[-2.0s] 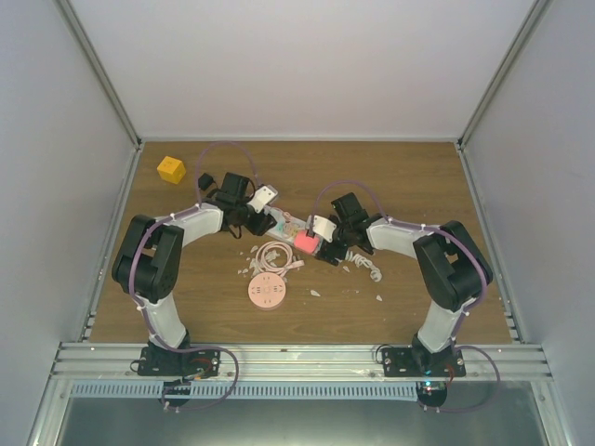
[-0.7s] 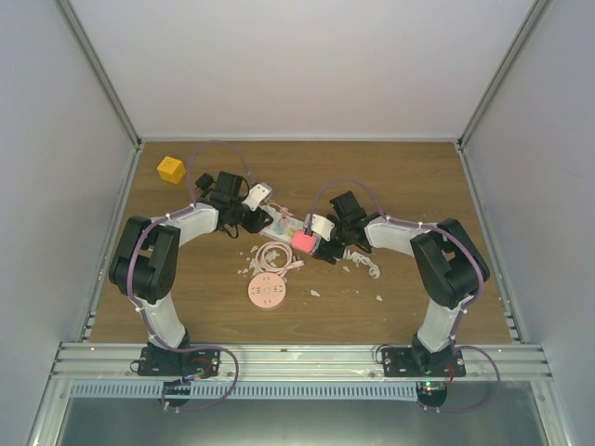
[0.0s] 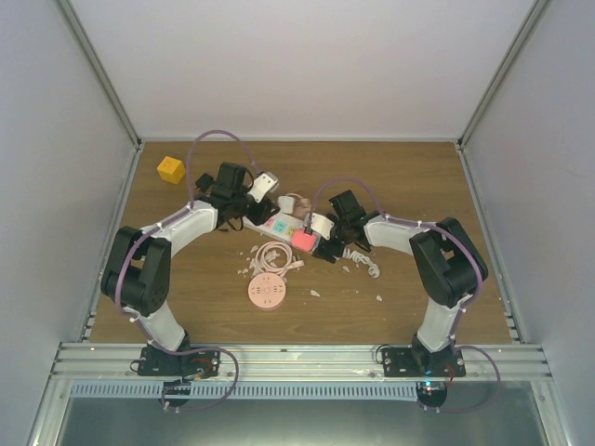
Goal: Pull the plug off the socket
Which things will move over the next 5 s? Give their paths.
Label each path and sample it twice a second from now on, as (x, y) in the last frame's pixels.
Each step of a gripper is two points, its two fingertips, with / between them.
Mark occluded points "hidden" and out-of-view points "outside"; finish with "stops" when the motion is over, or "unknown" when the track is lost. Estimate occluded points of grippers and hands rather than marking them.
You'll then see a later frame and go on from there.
white charger with pink cable: (286, 203) (324, 193) (324, 193) (324, 193) (324, 193) (324, 193) (324, 190) (321, 167) (294, 189) (275, 233) (274, 237)
robot's left gripper: (270, 203)/(279, 210) (254, 183)/(263, 190) (250, 184)/(268, 200) (244, 180)/(265, 198) (239, 180)/(259, 198) (240, 183)/(260, 201) (236, 182)/(256, 199) (237, 181)/(253, 206) (251, 182)/(262, 219) (272, 221)/(277, 255) (272, 226)/(279, 255)
robot's right gripper: (314, 255)/(322, 230) (314, 255)/(322, 230) (312, 253)/(321, 227) (324, 225)/(337, 198) (333, 199)/(344, 179) (335, 207)/(341, 195) (339, 197)/(339, 197) (336, 171)/(337, 171) (306, 196)/(306, 196) (291, 232)/(291, 232) (291, 235)/(291, 235)

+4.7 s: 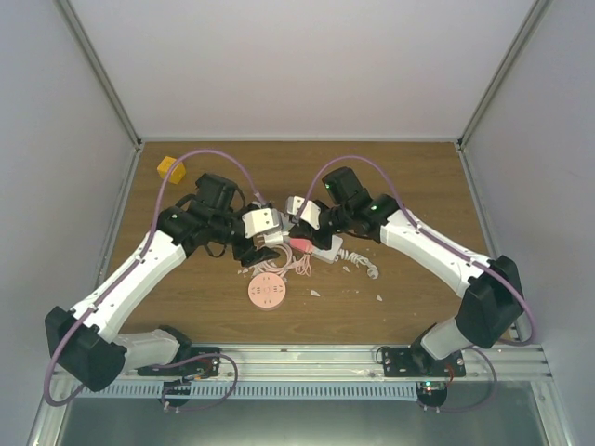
white charger with pink cable: (274, 237) (274, 237) (274, 237) (239, 218) (172, 201) (151, 217) (160, 222) (162, 225) (164, 227) hidden (164, 227)
robot's left gripper: (272, 226)/(278, 256) (271, 225)/(278, 253) (275, 231)/(279, 245) (242, 213)/(249, 225) (161, 202)/(173, 207) (143, 218)/(155, 220) (156, 223)/(168, 224) (151, 219)/(178, 223) (189, 185)/(213, 208) (254, 208)/(266, 241) (279, 218)/(284, 251)
robot's right gripper: (290, 235)/(290, 234) (291, 235)/(291, 235) (291, 238)/(291, 235) (291, 245)/(296, 210) (302, 238)/(310, 203) (309, 238)/(318, 205) (315, 243)/(325, 212) (315, 245)/(326, 215) (326, 253)/(336, 223) (328, 255)/(338, 227) (324, 253)/(333, 224)

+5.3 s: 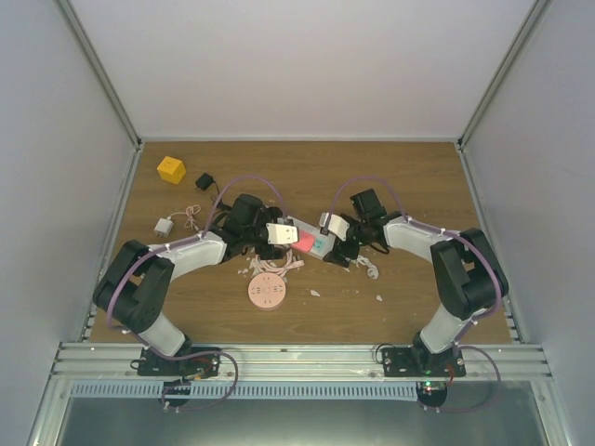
robot's left gripper: (286, 217)/(289, 249) (295, 220)/(295, 249) (296, 225)/(295, 249) (304, 228)/(304, 245) (301, 231)/(299, 253) (298, 232)/(296, 250) (303, 229)/(301, 242) (306, 231)/(304, 241) (305, 234)/(303, 240) (304, 231)/(303, 236) (302, 228)/(301, 233)

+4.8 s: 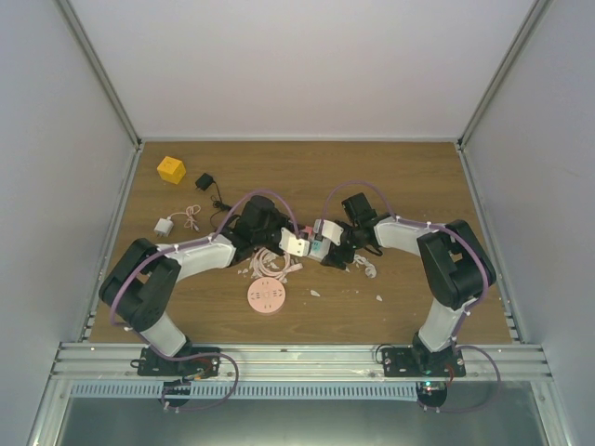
red square plug: (301, 236) (291, 234) (281, 233) (282, 246) (285, 260) (286, 260) (283, 258) (281, 257) (281, 258) (281, 257) (278, 249)
robot's left gripper: (304, 228)/(303, 234) (296, 225)/(295, 231) (292, 229)/(293, 235) (283, 244)/(284, 250) (285, 260)/(284, 266) (286, 259)/(286, 265) (283, 250)/(284, 266) (272, 253)/(273, 267) (274, 258)/(275, 265) (276, 260)/(276, 265) (266, 245)/(267, 249)
robot's right gripper: (322, 264)/(328, 239) (323, 264)/(329, 239) (322, 259)/(329, 231) (317, 248)/(322, 218) (300, 261)/(299, 239) (292, 268)/(291, 254) (291, 262)/(291, 257) (291, 260)/(291, 255) (291, 262)/(291, 257) (292, 264)/(292, 257) (298, 259)/(301, 227)

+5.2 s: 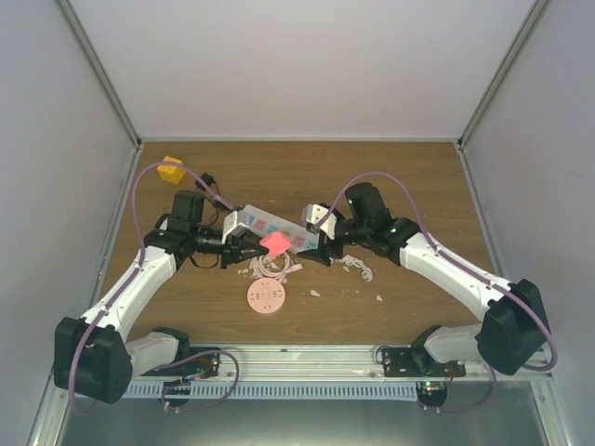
red square plug: (275, 243) (276, 242) (279, 240) (282, 242) (284, 245) (286, 250) (286, 251) (275, 241) hidden hidden (190, 261)
robot's left gripper: (267, 245)/(267, 250) (268, 243)/(268, 248) (271, 243)/(271, 247) (274, 244)/(274, 249) (277, 247)/(276, 252) (280, 253)/(279, 259) (282, 254)/(282, 260) (269, 243)/(270, 247) (231, 234)/(234, 238) (197, 255)/(200, 259) (183, 259)/(187, 264)
robot's right gripper: (298, 254)/(303, 221) (289, 254)/(294, 219) (288, 254)/(293, 221) (288, 252)/(294, 220) (289, 254)/(294, 223) (290, 258)/(294, 230) (292, 259)/(295, 231) (293, 253)/(295, 218) stops

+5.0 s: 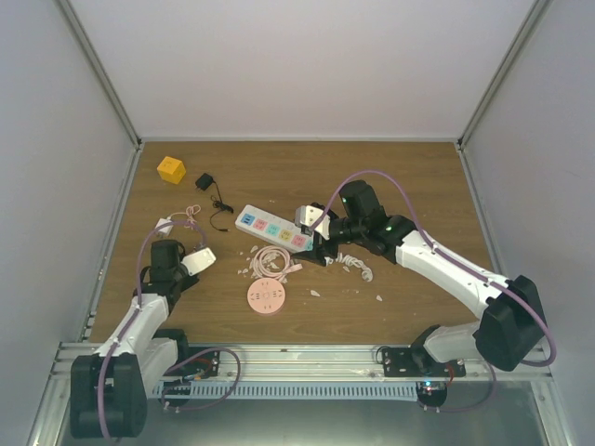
white power strip: (285, 234) (285, 234) (285, 234) (285, 234) (285, 234) (285, 234) (287, 234) (318, 218) (367, 207) (419, 206) (440, 206)
robot's left gripper: (184, 258)/(187, 263) (183, 256)/(194, 272) (188, 235)/(208, 260) (200, 224)/(224, 248) (211, 230)/(234, 254) (213, 232)/(235, 256) (214, 233)/(236, 257) (215, 235)/(237, 259) stops
robot's right gripper: (293, 256)/(296, 221) (293, 256)/(296, 221) (293, 252)/(298, 218) (299, 248)/(309, 217) (306, 255)/(316, 227) (305, 258)/(314, 231) (306, 255)/(315, 231) (333, 240)/(344, 219) (380, 224)/(398, 209) (430, 221)/(454, 215) (434, 214)/(463, 205)

